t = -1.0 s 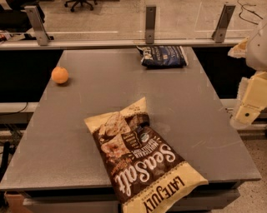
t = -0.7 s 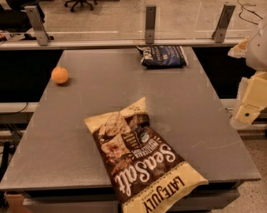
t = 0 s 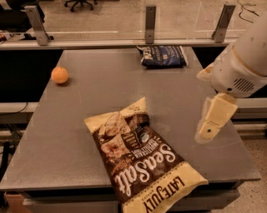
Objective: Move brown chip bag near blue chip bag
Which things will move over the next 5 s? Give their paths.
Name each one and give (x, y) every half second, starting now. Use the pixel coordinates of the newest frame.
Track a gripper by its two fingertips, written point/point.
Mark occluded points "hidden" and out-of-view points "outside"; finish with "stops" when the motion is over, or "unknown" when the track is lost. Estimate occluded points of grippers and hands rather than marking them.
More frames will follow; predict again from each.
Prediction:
brown chip bag: (141, 159) (141, 159) (141, 159) (141, 159) (141, 158) (151, 149) (160, 140) (166, 131) (168, 124) (182, 102) (189, 90)
robot gripper: (201, 141)/(198, 76) (175, 153)/(177, 93) (160, 163)/(167, 106) (155, 159)/(160, 122) (149, 154)/(154, 138) (157, 139)/(161, 126) (165, 124)/(168, 113) (171, 112)/(173, 103) (172, 106)/(174, 98) (186, 85)/(187, 79) (194, 74)/(194, 69)

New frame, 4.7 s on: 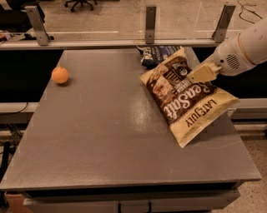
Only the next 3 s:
brown chip bag: (186, 96) (191, 87) (194, 83) (195, 83) (196, 86) stops
robot gripper: (189, 79)/(190, 74) (196, 71)/(197, 67) (199, 68)/(200, 64) (198, 71)/(201, 63) (188, 82)/(200, 62) (215, 75)/(228, 57) (242, 69)/(257, 52)

